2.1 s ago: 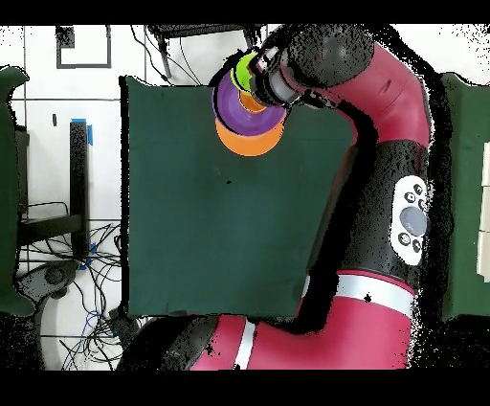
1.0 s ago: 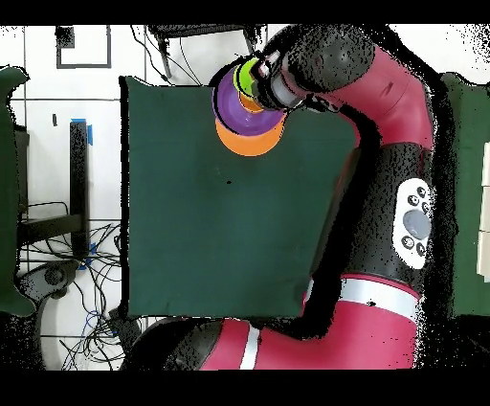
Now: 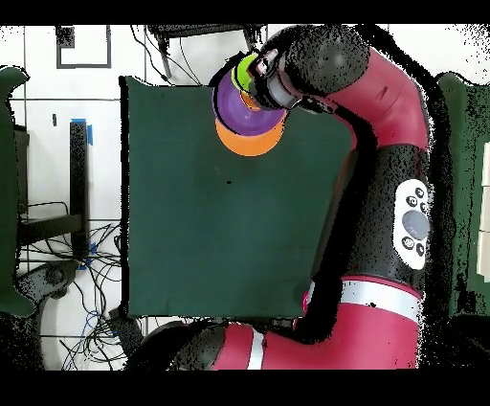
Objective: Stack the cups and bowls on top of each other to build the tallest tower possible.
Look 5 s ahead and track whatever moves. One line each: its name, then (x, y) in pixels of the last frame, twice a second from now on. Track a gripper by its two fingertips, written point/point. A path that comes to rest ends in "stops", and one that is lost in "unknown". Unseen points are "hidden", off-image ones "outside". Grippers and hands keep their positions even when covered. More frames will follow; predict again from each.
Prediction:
lime green cup: (252, 75) (255, 76) (256, 78) (256, 79) (257, 79) (257, 81) (258, 87) stops
gripper: (267, 85)/(267, 85) (270, 87)/(270, 87) (271, 87)/(271, 87) (271, 88)/(271, 88) (272, 88)/(272, 88) (267, 85)/(273, 91) (259, 80)/(272, 94) (260, 80)/(273, 94) (281, 72)/(295, 86) (323, 72)/(336, 86) (349, 87)/(360, 101)

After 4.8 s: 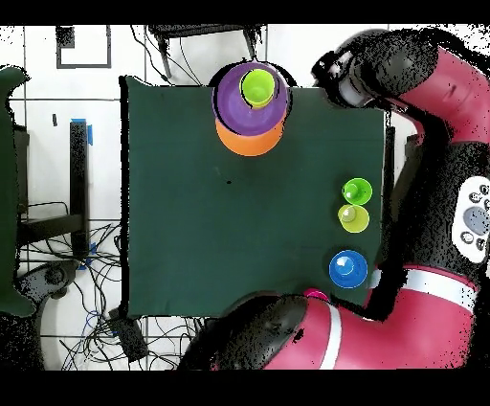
gripper: (335, 76)/(348, 90) (353, 93)/(364, 107) (347, 112)/(358, 126) (339, 126)/(349, 138) (342, 131)/(352, 144) (348, 141)/(358, 153) (347, 146)/(358, 157) (345, 148)/(356, 159) (343, 151)/(353, 162) (340, 154)/(350, 165) (340, 161)/(343, 164)

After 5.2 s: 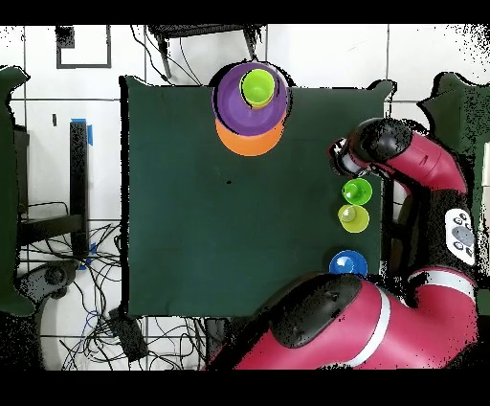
green cup: (357, 192) (357, 192) (357, 192) (357, 192) (358, 193) (361, 199) (361, 207) (365, 211) (364, 204) (358, 191) (348, 167)
yellow cup: (354, 218) (354, 218) (354, 218) (354, 218) (354, 219) (355, 221) (352, 230) (315, 248) (317, 256) stops
gripper: (340, 164)/(340, 164) (339, 165)/(341, 167) (338, 165)/(348, 176) (344, 174)/(354, 185) (352, 176)/(360, 188) (354, 185)/(363, 196) (349, 194)/(356, 201) (358, 196)/(358, 196) (357, 189)/(357, 189) (351, 179)/(351, 179) (340, 154)/(340, 154)

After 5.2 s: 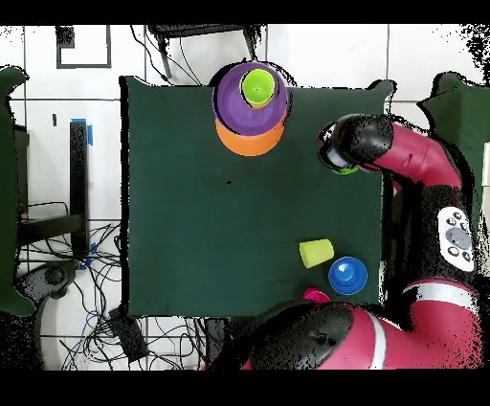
green cup: (345, 159) (338, 131) (336, 99) (331, 75) (311, 65) (290, 64) (275, 67) (262, 71) (243, 81) (235, 92) (237, 99)
gripper: (337, 145)/(337, 145) (328, 120)/(328, 120) (327, 87)/(327, 87) (319, 57)/(319, 57) (299, 45)/(299, 45) (277, 45)/(277, 45) (266, 48)/(266, 48) (253, 53)/(253, 53) (234, 59)/(234, 59) (223, 80)/(223, 80) (230, 89)/(230, 89)

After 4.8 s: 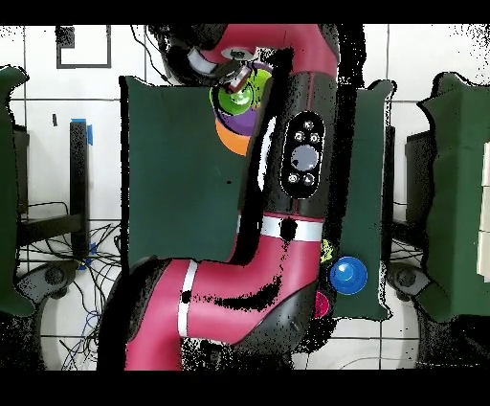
green cup: (236, 97) (239, 100) (240, 100) (241, 99) (240, 94) (241, 93) (251, 92) (260, 93) (252, 90) (247, 87) (253, 78)
gripper: (227, 87)/(227, 87) (231, 89)/(231, 89) (233, 88)/(233, 88) (232, 86)/(232, 86) (230, 81)/(230, 81) (232, 80)/(232, 80) (245, 80)/(245, 80) (250, 82)/(250, 82) (241, 80)/(241, 80) (237, 76)/(237, 76) (246, 66)/(246, 66)

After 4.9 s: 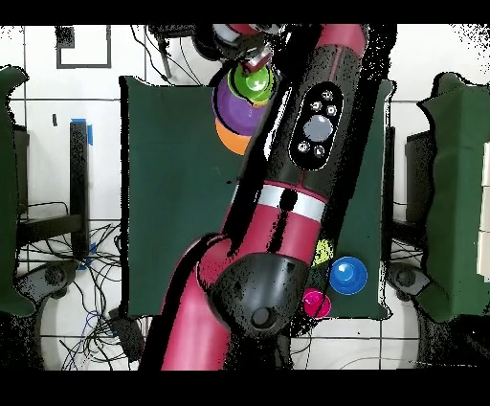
green cup: (252, 79) (258, 77) (256, 75) (261, 78) stops
gripper: (244, 68)/(244, 68) (250, 62)/(250, 62) (249, 62)/(249, 62) (242, 56)/(254, 70) (243, 57)/(255, 71) (247, 59)/(260, 73) (266, 64)/(277, 81) (300, 58)/(308, 78) (336, 87)/(341, 106) (330, 122)/(335, 140) (312, 129)/(319, 146)

